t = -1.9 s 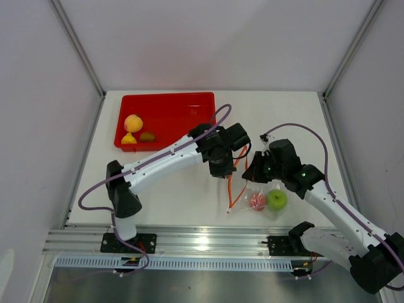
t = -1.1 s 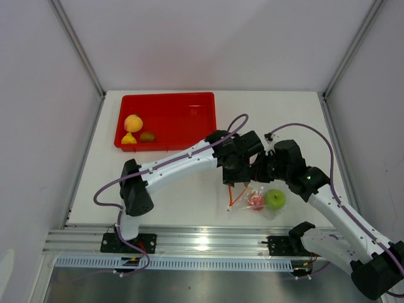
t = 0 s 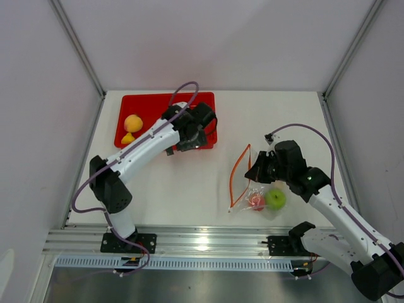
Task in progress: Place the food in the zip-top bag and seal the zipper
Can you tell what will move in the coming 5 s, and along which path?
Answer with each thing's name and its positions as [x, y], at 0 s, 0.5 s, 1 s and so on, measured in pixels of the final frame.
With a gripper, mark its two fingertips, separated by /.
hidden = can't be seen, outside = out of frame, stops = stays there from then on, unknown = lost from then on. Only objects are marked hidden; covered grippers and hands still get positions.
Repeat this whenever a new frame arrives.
brown kiwi: hidden [147, 137] [147, 137] [147, 137] [147, 138] [148, 139] [149, 140] [152, 135] [158, 133] [177, 155] [194, 176]
robot's left gripper: [173, 152]/[196, 145] [143, 131]/[161, 119] [141, 132]/[154, 119] [146, 144]/[157, 130] [146, 146]/[155, 132] [143, 150]/[150, 137] [146, 149]/[151, 140] [147, 143]/[152, 134] [153, 136]/[160, 127] [171, 161]/[182, 154] [185, 172]/[195, 171]

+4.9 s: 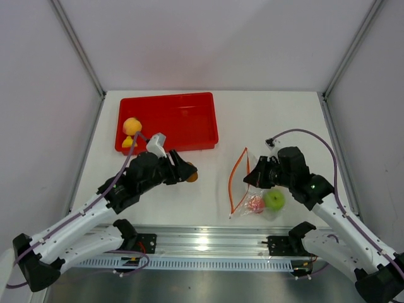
clear zip-top bag with orange zipper: [255, 188] [253, 192] [252, 193] stops
brown kiwi: [191, 173] [208, 187] [227, 197] [234, 196] [239, 198] [252, 199] [260, 199] [262, 198] stops
green apple: [274, 200] [272, 202] [266, 204] [264, 206] [266, 208] stops
red fruit: [256, 204] [255, 208] [249, 209] [248, 210] [248, 211] [249, 212] stops
robot's left gripper: [185, 170]/[195, 168] [204, 181]/[211, 185] [227, 193]/[233, 199] [233, 193]/[240, 199] [228, 190]/[241, 199] [216, 179]/[230, 189] [167, 148]/[188, 143] [142, 131]/[160, 116] [137, 139]/[150, 124] [136, 133]/[146, 117] [133, 131]/[142, 114]
robot's right gripper: [244, 179]/[244, 179] [240, 185]/[240, 185] [241, 186]/[241, 186] [242, 186]/[242, 186] [243, 187]/[243, 187] [245, 188]/[245, 188] [245, 188]/[245, 188] [242, 187]/[242, 187] [240, 186]/[240, 186] [238, 186]/[238, 186] [242, 185]/[242, 185]

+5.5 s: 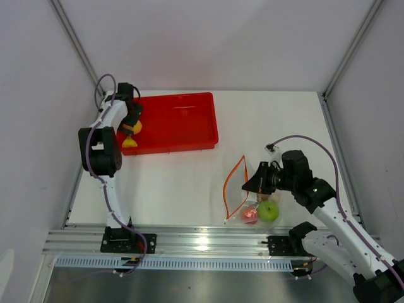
orange-yellow peach: [132, 127] [132, 128] [132, 130] [132, 131] [132, 131] [139, 122] [169, 121] [221, 157] [234, 183] [241, 190] [239, 191]
robot's left gripper: [132, 134]/[139, 117] [131, 139]/[136, 122] [130, 141]/[134, 124] [130, 141]/[134, 126] [131, 141]/[135, 126] [134, 131]/[141, 115] [160, 130]/[170, 115] [217, 150]/[223, 153] [232, 186]/[238, 194] [236, 189]/[246, 195] [231, 189]/[244, 195]
robot's right gripper: [243, 187]/[243, 187] [243, 186]/[243, 186] [245, 186]/[245, 186] [245, 185]/[245, 185] [245, 185]/[245, 185] [246, 185]/[246, 185] [246, 186]/[246, 186] [246, 188]/[246, 188] [248, 187]/[248, 187] [252, 188]/[252, 188] [252, 183]/[252, 183]

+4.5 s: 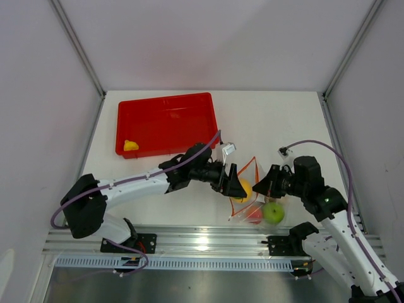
orange-yellow peach: [241, 190] [239, 191] [240, 199] [242, 200] [243, 199] [244, 198] [245, 198] stops
green apple: [273, 213] [265, 210] [266, 210] [266, 210] [267, 210] [268, 209] stops
robot's left gripper: [236, 189]/[246, 195] [231, 189]/[244, 195] [233, 184]/[247, 192] [231, 180]/[245, 190] [212, 161]/[229, 170] [161, 136]/[182, 127] [142, 127]/[156, 112] [128, 147]/[139, 131] [122, 147]/[131, 131] [125, 150]/[134, 135] [127, 156]/[136, 142]

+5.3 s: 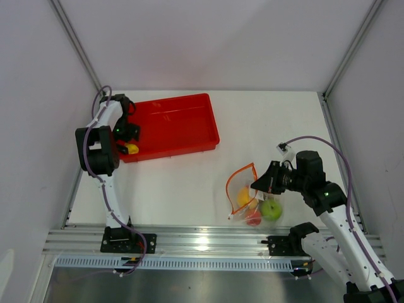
clear zip-top bag with orange zipper: [254, 198] [254, 198] [254, 198] [254, 198] [255, 199] [255, 200] [256, 200] [257, 203] [259, 205] [265, 206] [269, 206]
orange-yellow peach: [247, 198] [248, 198] [248, 198] [248, 198] [248, 198] [249, 199] [250, 200] [251, 200] [253, 201] [259, 202] [261, 204]
yellow pear: [131, 149] [132, 148] [134, 145] [150, 141] [186, 148] [220, 166] [239, 183] [247, 190] [251, 192] [253, 198] [255, 201]
green apple: [271, 210] [271, 210] [271, 210] [272, 210] [272, 210] [273, 210] [273, 210] [274, 211] [276, 213] [280, 215] [283, 217]
red fruit: [253, 217] [254, 218] [254, 218] [254, 218] [255, 218] [255, 219] [256, 219] [256, 219] [257, 219] [259, 218] [263, 223]
robot's left gripper: [127, 157]/[136, 143] [130, 154]/[134, 147] [131, 152]/[136, 144] [143, 144]/[149, 135] [182, 148]/[192, 144] [220, 165]/[225, 170] [233, 183]/[239, 188] [242, 191]/[250, 194] [245, 193]/[253, 197] [249, 200]/[256, 204] [247, 202]/[261, 210]
robot's right gripper: [252, 185]/[252, 185] [252, 185]/[252, 185] [253, 185]/[253, 185] [253, 186]/[253, 186] [253, 187]/[253, 187] [253, 188]/[253, 188] [253, 189]/[253, 189] [254, 189]/[254, 189] [256, 184]/[256, 184] [257, 181]/[257, 181] [258, 179]/[258, 179]

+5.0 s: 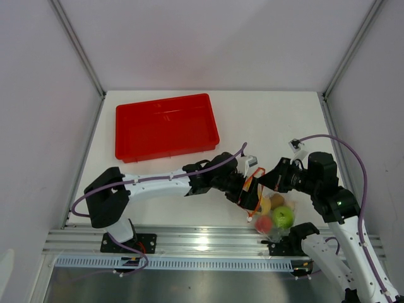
clear zip-top bag with orange zipper: [269, 206] [267, 205] [262, 205] [262, 205] [261, 206] [253, 202] [232, 202] [218, 204] [216, 203] [216, 199] [216, 198]
brown kiwi: [276, 201] [272, 198] [271, 198] [271, 199] [270, 199] [253, 194] hidden hidden hidden hidden hidden
orange-yellow peach: [261, 205] [258, 202] [256, 202] [255, 202] [255, 203] [250, 202] [230, 207] [216, 208] [217, 203] [218, 199] [220, 198]
yellow pear: [255, 201] [253, 201] [247, 201] [246, 200] [247, 201] [244, 206] [230, 216] [218, 224] [216, 223] [216, 219] [216, 218]
green apple: [283, 217] [279, 212] [278, 212] [277, 213] [276, 213] [265, 209] hidden [210, 210] [209, 208] [210, 204] [211, 203]
red fruit: [263, 223] [261, 222] [261, 222] [260, 223] [260, 224] [257, 223] [231, 222] [211, 223] hidden hidden [211, 221]
pale egg: [289, 206] [284, 199] [282, 198] [281, 198] [280, 198] hidden hidden hidden hidden hidden hidden
robot's left gripper: [247, 202]/[261, 210] [243, 198]/[258, 209] [233, 179]/[250, 190] [227, 185]/[239, 191] [236, 195]/[239, 197] [241, 196]/[241, 196] [224, 198]/[224, 198] [217, 203]/[217, 203] [209, 196]/[209, 196] [212, 188]/[212, 188] [213, 187]/[213, 187]
robot's right gripper: [258, 179]/[258, 179] [258, 179]/[258, 179] [258, 180]/[258, 180] [257, 181]/[257, 181] [257, 181]/[257, 181] [254, 181]/[254, 181] [233, 186]/[233, 186] [226, 195]/[226, 195] [220, 200]/[232, 194] [220, 222]/[234, 211] [224, 215]/[227, 213]

